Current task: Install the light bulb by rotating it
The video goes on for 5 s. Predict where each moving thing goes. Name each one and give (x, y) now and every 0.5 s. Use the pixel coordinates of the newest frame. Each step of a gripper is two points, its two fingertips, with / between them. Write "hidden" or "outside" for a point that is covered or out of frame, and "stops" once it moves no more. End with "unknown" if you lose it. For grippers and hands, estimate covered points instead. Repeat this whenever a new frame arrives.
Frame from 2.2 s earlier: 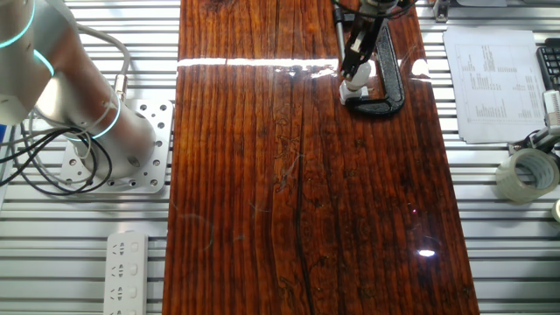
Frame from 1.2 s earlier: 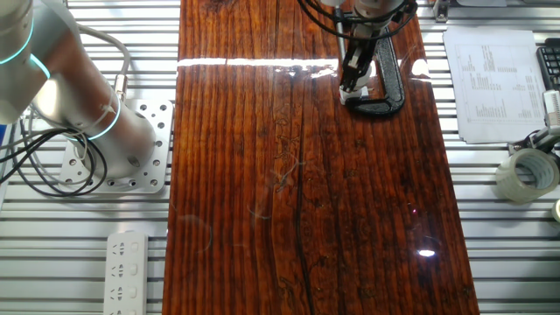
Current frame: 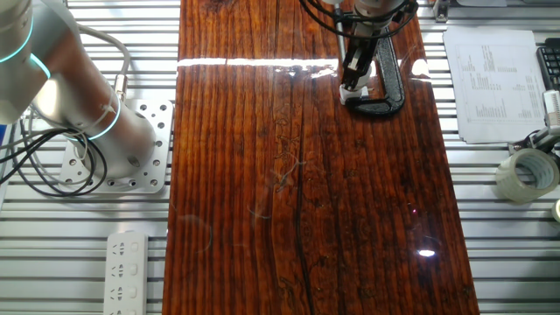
gripper: (350, 87)/(360, 67) (350, 86)/(359, 70) (350, 85)/(359, 71) (349, 85)/(360, 72) (348, 85)/(361, 72) (346, 84)/(363, 74) (346, 83)/(364, 75) (346, 82)/(365, 76) (346, 81)/(366, 78) (346, 79)/(367, 80) (347, 79)/(367, 83)

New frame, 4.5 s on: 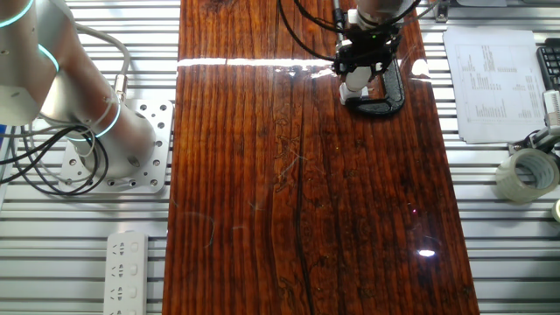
gripper: (346, 79)/(367, 80) (347, 79)/(367, 83) (349, 76)/(368, 84) (351, 75)/(368, 86) (354, 74)/(366, 89) (356, 73)/(364, 90) (357, 73)/(362, 90) (358, 73)/(362, 91) (358, 73)/(361, 91) (357, 66)/(362, 92) (353, 57)/(367, 87)

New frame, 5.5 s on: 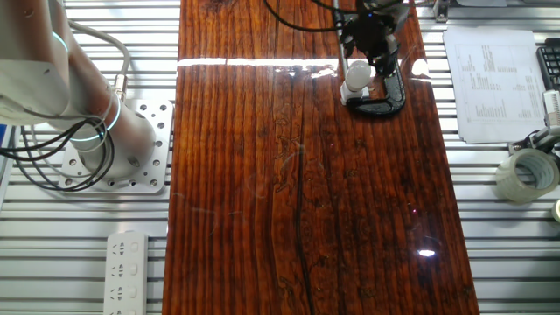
gripper: (348, 59)/(376, 78) (344, 65)/(380, 70) (345, 72)/(380, 64) (347, 80)/(376, 65) (350, 82)/(372, 70) (347, 83)/(375, 67) (347, 84)/(375, 69) (345, 85)/(374, 70) (347, 83)/(369, 72) stops

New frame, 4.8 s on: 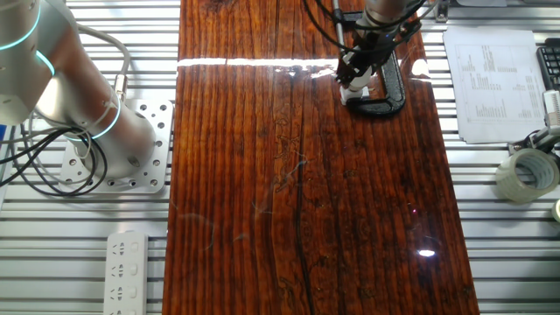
gripper: (346, 86)/(368, 75) (347, 85)/(366, 77) (347, 85)/(365, 78) (347, 84)/(365, 79) (346, 83)/(366, 80) (346, 81)/(366, 81) (346, 80)/(366, 83) (347, 78)/(366, 85) (348, 76)/(365, 87) stops

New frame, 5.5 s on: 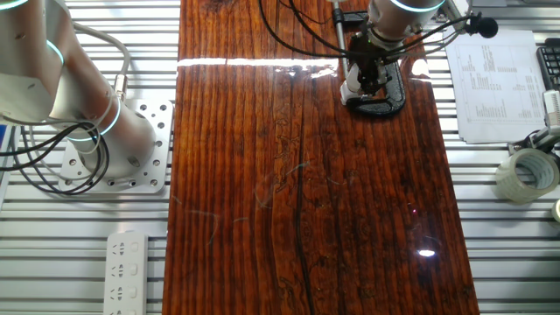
gripper: (353, 73)/(360, 91) (355, 72)/(359, 90) (356, 72)/(357, 90) (357, 72)/(357, 90) (357, 72)/(357, 90) (357, 64)/(358, 93) (352, 57)/(364, 93) (344, 63)/(369, 86) (339, 67)/(374, 77) (339, 77)/(375, 73) (341, 81)/(374, 70)

